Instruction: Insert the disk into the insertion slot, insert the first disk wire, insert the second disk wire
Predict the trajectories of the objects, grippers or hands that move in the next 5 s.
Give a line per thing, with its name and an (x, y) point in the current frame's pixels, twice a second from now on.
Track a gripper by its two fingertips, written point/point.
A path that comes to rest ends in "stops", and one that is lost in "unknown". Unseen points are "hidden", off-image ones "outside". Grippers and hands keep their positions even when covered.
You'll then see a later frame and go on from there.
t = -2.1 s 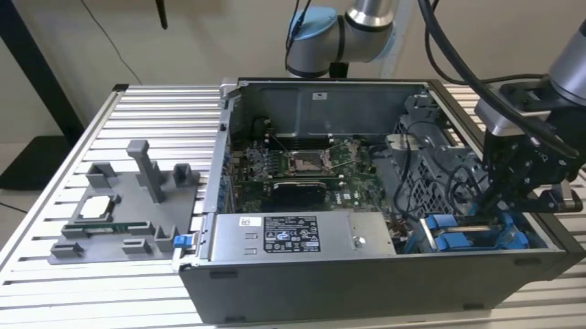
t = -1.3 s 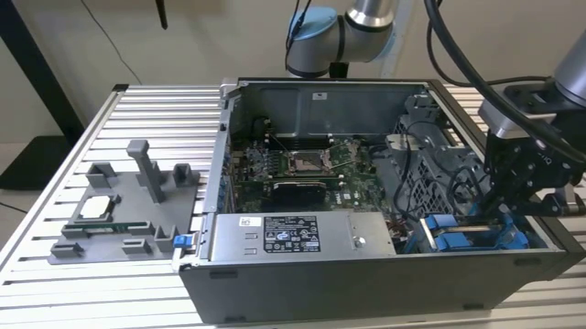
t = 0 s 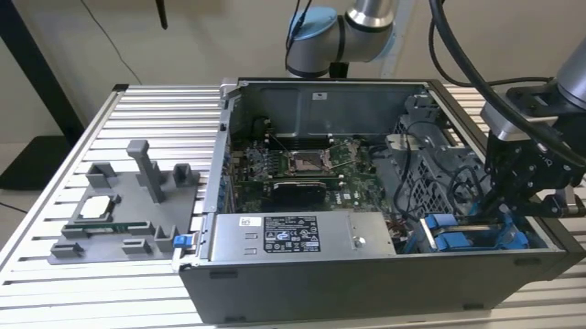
gripper: (491, 211)/(491, 211) (489, 213)/(489, 213) (477, 183)/(512, 238) (484, 172)/(522, 228) (488, 167)/(527, 223) (489, 166)/(529, 222) (490, 162)/(530, 217) (493, 159)/(532, 214) (499, 155)/(537, 210) stops

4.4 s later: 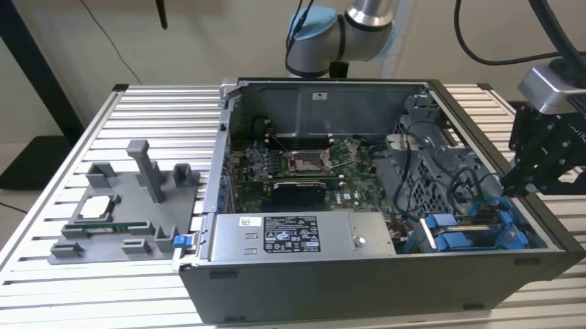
gripper: (502, 157)/(540, 212) (501, 156)/(537, 211) (499, 155)/(534, 210) (498, 155)/(532, 210) (499, 153)/(533, 208) (499, 153)/(534, 208) (509, 184)/(509, 184) (510, 183)/(510, 183) (509, 180)/(509, 180) (505, 176)/(505, 176) (495, 174)/(495, 174)

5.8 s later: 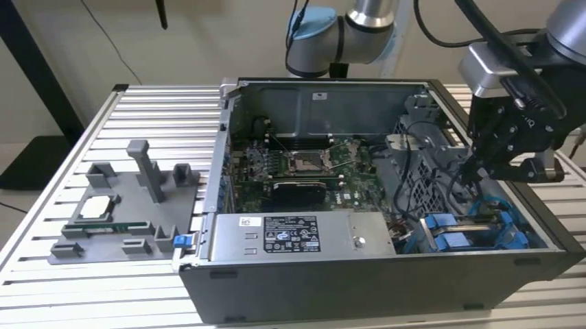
gripper: (470, 176)/(470, 176) (463, 181)/(463, 181) (463, 184)/(463, 184) (467, 187)/(467, 187) (467, 192)/(467, 192) (467, 192)/(467, 192) (471, 194)/(471, 194) (472, 199)/(472, 199) (473, 205)/(473, 205) (474, 208)/(474, 208) (475, 209)/(475, 209)

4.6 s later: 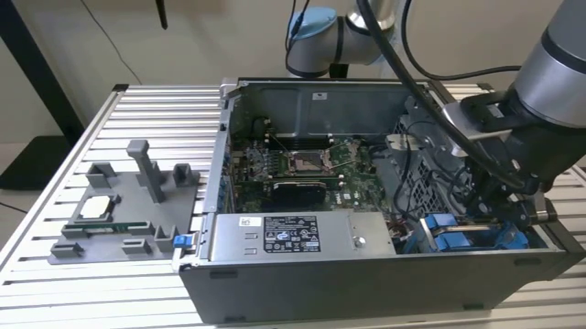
gripper: (474, 208)/(474, 208) (476, 209)/(476, 209) (476, 209)/(476, 209) (476, 210)/(476, 210) (476, 211)/(476, 211) (476, 211)/(476, 211) (476, 212)/(476, 212) (475, 214)/(475, 214) (464, 181)/(496, 240) (468, 175)/(501, 235) (471, 170)/(505, 230)

